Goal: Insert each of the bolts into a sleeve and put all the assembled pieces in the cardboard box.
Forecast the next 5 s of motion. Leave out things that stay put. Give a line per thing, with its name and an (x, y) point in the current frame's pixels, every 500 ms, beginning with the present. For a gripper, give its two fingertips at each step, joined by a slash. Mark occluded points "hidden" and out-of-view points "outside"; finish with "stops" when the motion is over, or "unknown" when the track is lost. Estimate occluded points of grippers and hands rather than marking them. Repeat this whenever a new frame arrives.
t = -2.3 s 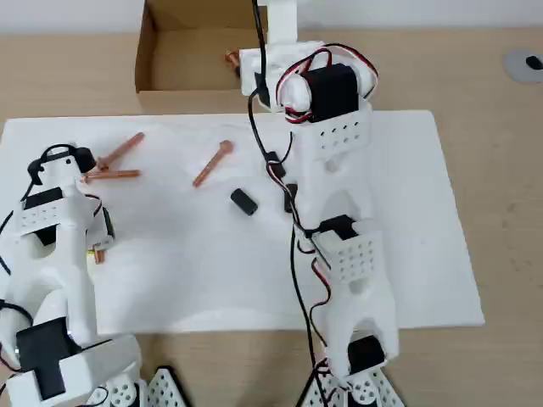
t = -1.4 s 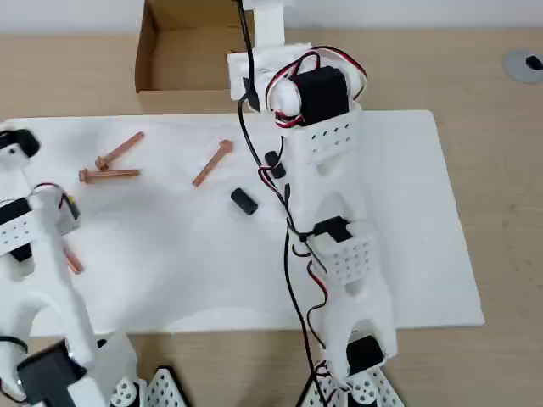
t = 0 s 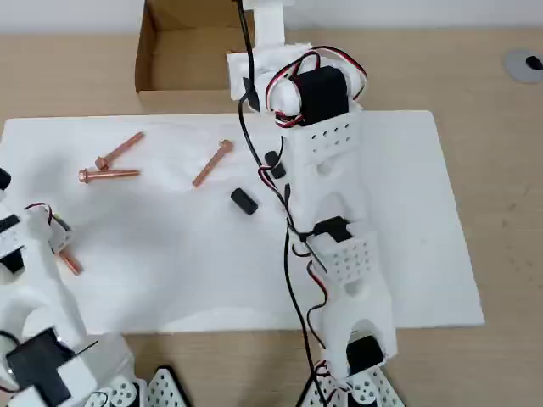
copper bolt: (62, 252) (62, 251) (61, 248) (47, 249) (50, 249) (55, 255) (58, 259) (59, 259) (61, 262) (63, 265) (64, 266)
left gripper: (51, 247)/(62, 239) (52, 247)/(63, 240) (49, 245)/(60, 238) (34, 243)/(45, 235) (38, 244)/(48, 236) (42, 250)/(52, 242) (45, 254)/(55, 246) (45, 254)/(56, 246) (47, 256)/(57, 248) (49, 259)/(59, 251) (50, 260)/(60, 252)
right gripper: (243, 80)/(266, 72) (243, 80)/(266, 72) (242, 89)/(265, 81) (237, 134)/(260, 124) (237, 171)/(260, 158) (235, 196)/(257, 181) (231, 206)/(254, 190) (230, 213)/(252, 195) stops

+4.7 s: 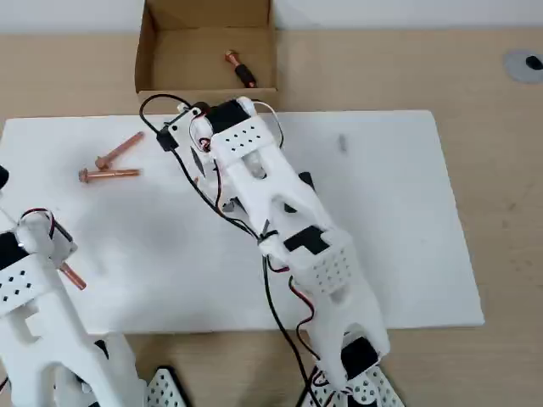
copper bolt: (64, 266) (64, 266) (64, 266) (63, 266) (58, 261) (94, 193) (91, 196) (85, 196) (126, 164) (142, 168) (159, 171)
black sleeve: (243, 201) hidden hidden (243, 205) hidden hidden hidden (176, 198) (172, 200) (180, 210) (188, 219)
left gripper: (50, 260)/(60, 252) (50, 260)/(60, 252) (50, 260)/(60, 252) (50, 260)/(60, 252) (44, 256)/(55, 247) (83, 193)/(99, 188) (71, 197)/(94, 185) (56, 197)/(81, 181) (103, 159)/(126, 149) (124, 161)/(147, 154) (146, 162)/(168, 159)
right gripper: (231, 208)/(252, 192) (231, 210)/(250, 195) (234, 210)/(250, 197) (236, 203)/(249, 193) (226, 167)/(239, 156) (222, 178)/(237, 165) (201, 187)/(217, 175) (169, 203)/(183, 190) (162, 206)/(179, 188) (170, 216)/(186, 198) (178, 226)/(194, 208)

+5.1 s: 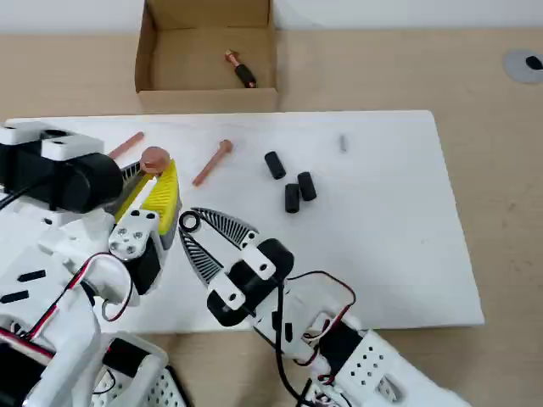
copper bolt: (162, 172) (169, 186) (177, 200) (175, 210) (178, 210) (185, 209) (186, 211) (183, 214) (178, 215) (182, 220) (198, 224)
left gripper: (150, 163)/(172, 160) (158, 175)/(179, 174) (166, 187)/(186, 189) (163, 195)/(185, 198) (166, 195)/(188, 198) (174, 194)/(194, 198) (175, 197)/(196, 202) (169, 200)/(191, 202) (161, 201)/(182, 201) (166, 207)/(187, 207) (185, 217)/(203, 219)
right gripper: (180, 228)/(195, 209) (182, 231)/(197, 213) (184, 234)/(199, 216) (184, 236)/(199, 217) (184, 237)/(199, 217) (184, 237)/(199, 217) (184, 237)/(199, 218) (184, 237)/(199, 219) (184, 238)/(198, 219) (186, 238)/(200, 219) (196, 232)/(210, 214)

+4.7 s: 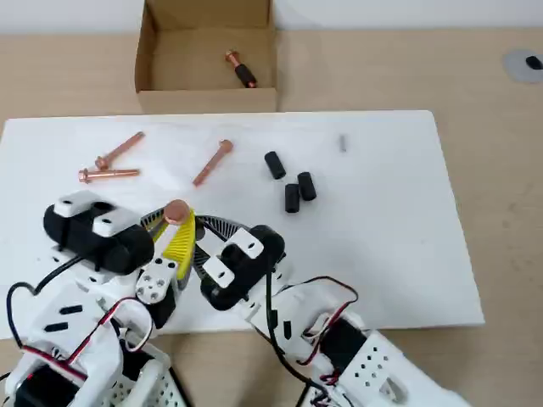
copper bolt: (186, 221) (206, 226) (220, 211) hidden hidden hidden hidden (252, 78) (252, 78) hidden hidden
black sleeve: (194, 230) hidden (223, 217) hidden hidden hidden hidden hidden hidden hidden hidden
left gripper: (171, 209)/(192, 210) (194, 221)/(211, 226) (168, 215)/(204, 220) (101, 172)/(134, 165) (83, 157)/(113, 139) (92, 162)/(124, 136) (95, 169)/(127, 136) (99, 189)/(124, 153) (94, 199)/(110, 164) (89, 192)/(100, 168) (91, 189)/(97, 174)
right gripper: (187, 237)/(201, 218) (201, 229)/(216, 211) (208, 217)/(226, 198) (239, 114)/(257, 104) (245, 69)/(261, 62) (251, 75)/(266, 69) (254, 81)/(269, 75) (253, 82)/(271, 75) (253, 83)/(275, 74) (250, 83)/(272, 74) (247, 83)/(269, 74)

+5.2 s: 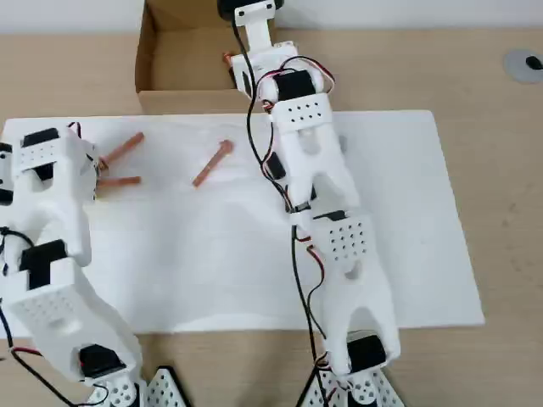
copper bolt: (110, 182) (107, 190) (89, 175) (75, 187) (61, 199) (52, 206) stops
left gripper: (92, 190)/(97, 176) (92, 195)/(96, 181) (70, 175)/(76, 162) (59, 185)/(68, 173) (48, 196)/(60, 185) (41, 203)/(56, 192) stops
right gripper: (247, 82)/(269, 74) (247, 82)/(269, 74) (247, 82)/(269, 74) (254, 117)/(277, 107) (262, 152)/(285, 140) (266, 172)/(289, 159) (264, 171)/(286, 159) (263, 172)/(285, 161) (267, 172)/(286, 162) (267, 172)/(286, 162) (263, 176)/(282, 166)

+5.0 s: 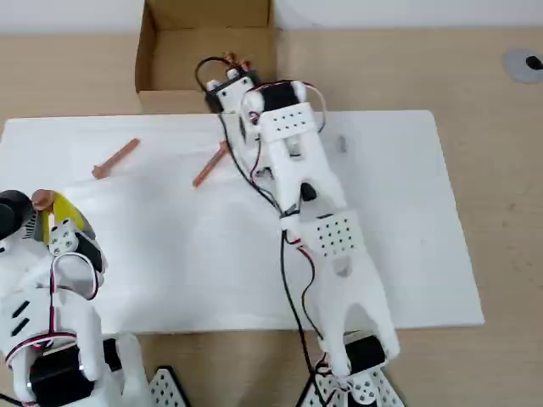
copper bolt: (51, 206) (51, 206) (51, 206) (49, 206) (41, 207) (34, 204) (36, 187) (70, 173) (104, 191) (133, 216) (156, 239)
black sleeve: (274, 171) (277, 172) (277, 172) (277, 172) hidden hidden hidden hidden (176, 248) stops
left gripper: (38, 204)/(55, 192) (38, 204)/(55, 192) (38, 204)/(55, 192) (36, 204)/(53, 192) (27, 205)/(45, 192) (19, 202)/(36, 188) (19, 184)/(37, 168) (52, 169)/(73, 154) (80, 189)/(105, 175) (110, 211)/(138, 202) (138, 228)/(165, 227)
right gripper: (263, 176)/(282, 166) (268, 178)/(283, 169) (270, 177)/(284, 168) (268, 174)/(282, 166) (255, 163)/(269, 154) (240, 156)/(255, 146) (217, 168)/(232, 156) (191, 193)/(206, 179) (174, 238)/(189, 219) (167, 258)/(181, 238) (167, 261)/(181, 240)

